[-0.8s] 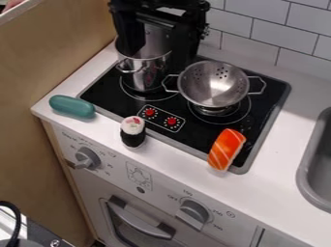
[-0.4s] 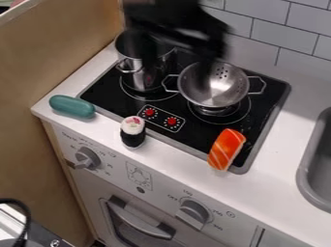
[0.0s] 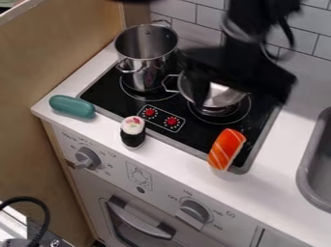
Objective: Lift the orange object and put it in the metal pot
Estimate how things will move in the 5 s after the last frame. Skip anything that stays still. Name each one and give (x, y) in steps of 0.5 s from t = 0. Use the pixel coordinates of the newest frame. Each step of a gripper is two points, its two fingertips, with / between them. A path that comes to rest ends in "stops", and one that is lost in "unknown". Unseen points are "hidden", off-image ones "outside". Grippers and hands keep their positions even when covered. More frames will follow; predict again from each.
orange salmon sushi: (227, 150) (227, 150) (227, 150) (227, 150) (227, 150) (227, 150) (222, 151) (235, 139) (244, 96) (228, 77) (210, 81)
black robot gripper: (200, 108)/(255, 123) (207, 123)/(254, 145) (206, 130)/(250, 154) (203, 136)/(246, 159) (199, 141)/(241, 164) (198, 142)/(239, 166) (202, 144)/(238, 162) (218, 136)/(251, 147) (227, 95)/(259, 107) (214, 76)/(243, 88) (197, 77)/(226, 90)

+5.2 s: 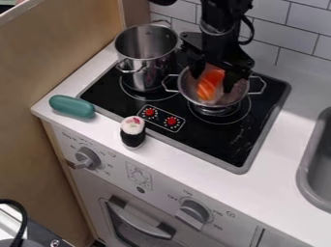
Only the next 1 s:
black robot gripper: (195, 78)/(227, 93) (192, 74)/(232, 91) (184, 67)/(228, 84)

